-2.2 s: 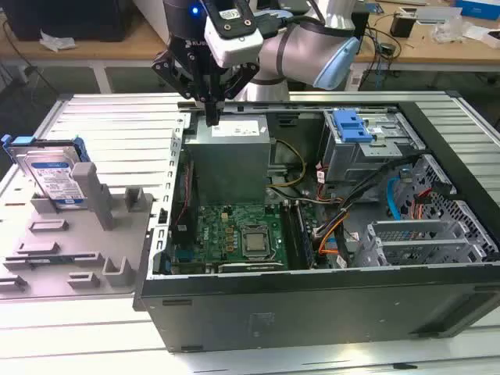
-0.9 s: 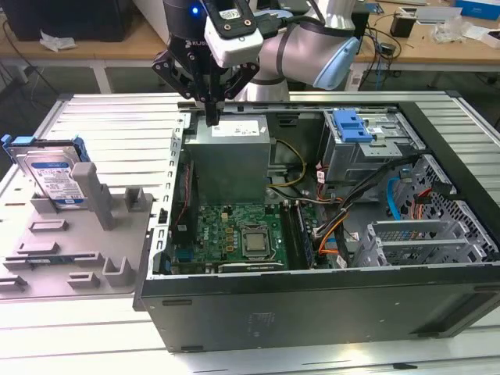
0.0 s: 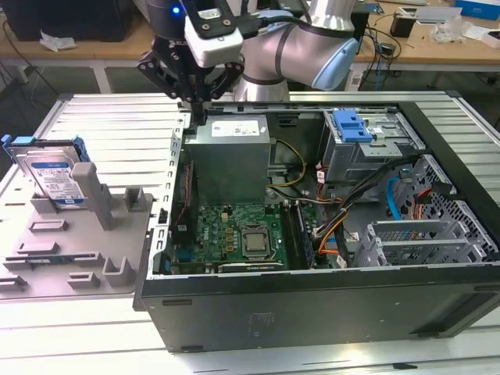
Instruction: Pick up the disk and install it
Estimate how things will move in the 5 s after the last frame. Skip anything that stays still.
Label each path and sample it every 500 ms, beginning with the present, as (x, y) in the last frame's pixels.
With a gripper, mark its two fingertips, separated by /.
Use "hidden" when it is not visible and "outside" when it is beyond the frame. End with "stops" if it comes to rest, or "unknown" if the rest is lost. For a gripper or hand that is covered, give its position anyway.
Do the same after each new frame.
gripper: (202, 125)/(201, 125) (187, 125)/(187, 125) (176, 125)/(176, 125) (166, 125)/(165, 125) (154, 125)/(154, 125) (139, 126)/(138, 126) (126, 126)/(126, 126) (115, 126)/(114, 126) (102, 126)/(102, 126) (85, 127)/(85, 127) (70, 127)/(69, 127)

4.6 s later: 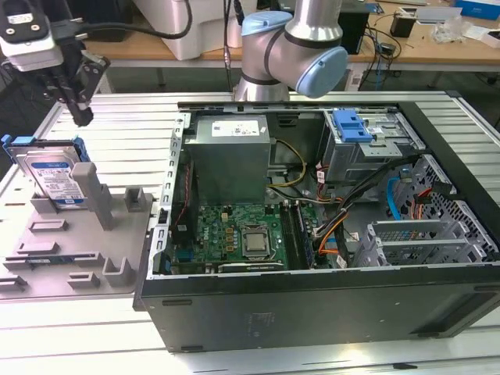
gripper: (82, 127)/(82, 127) (68, 127)/(67, 127) (54, 127)/(54, 127) (39, 127)/(38, 127) (20, 127)/(20, 126) (10, 126)/(10, 126) (10, 126)/(10, 126) (10, 126)/(10, 126) (10, 126)/(10, 126) (14, 125)/(14, 125) (14, 124)/(14, 124)

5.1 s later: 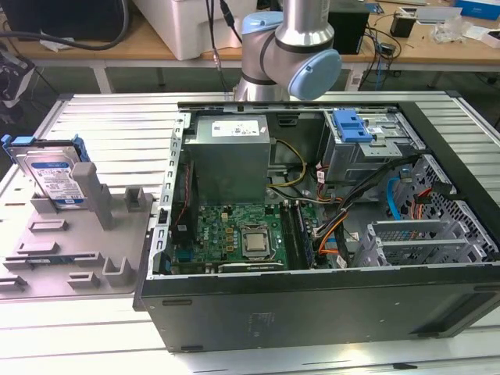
gripper: (13, 124)/(13, 124) (10, 124)/(10, 123) (10, 124)/(9, 124) (10, 124)/(9, 124) (9, 124)/(9, 124) (10, 123)/(9, 123) (15, 122)/(7, 123) (23, 120)/(0, 123) (25, 120)/outside (24, 120)/outside (25, 120)/outside

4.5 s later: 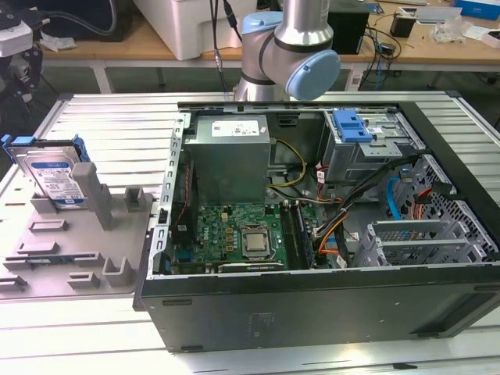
gripper: (24, 120)/outside (25, 120)/outside (26, 120)/outside (25, 120)/outside (24, 121)/outside (23, 121)/outside (22, 121)/outside (21, 121)/(1, 136) (21, 122)/(3, 137) (20, 122)/(5, 138) (20, 124)/(8, 139)

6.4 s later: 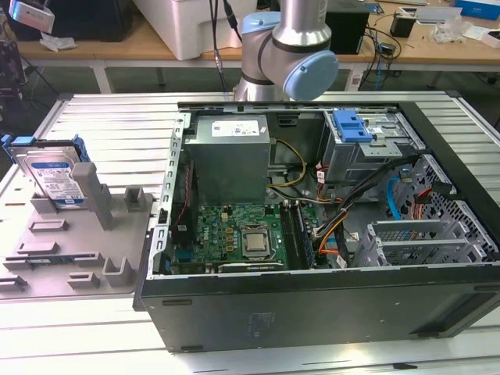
gripper: (19, 123)/(7, 138) (19, 124)/(6, 139) (21, 127)/(9, 142) (23, 129)/(11, 145) (24, 131)/(13, 146) (24, 133)/(13, 148) (24, 134)/(13, 149) (25, 135)/(13, 150) (25, 136)/(14, 151) stops

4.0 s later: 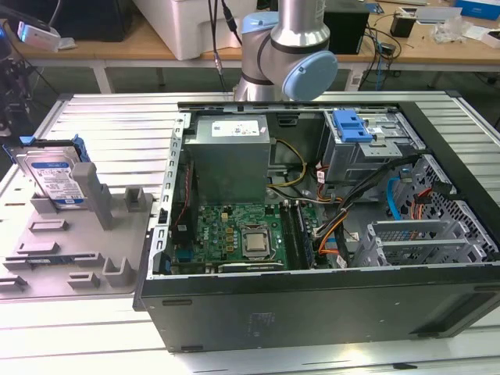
gripper: (25, 136)/(14, 151) (26, 137)/(15, 152) (27, 138)/(16, 154) (28, 140)/(17, 155) (30, 142)/(19, 157) (31, 143)/(20, 159) (32, 145)/(21, 161) (33, 147)/(23, 163) stops

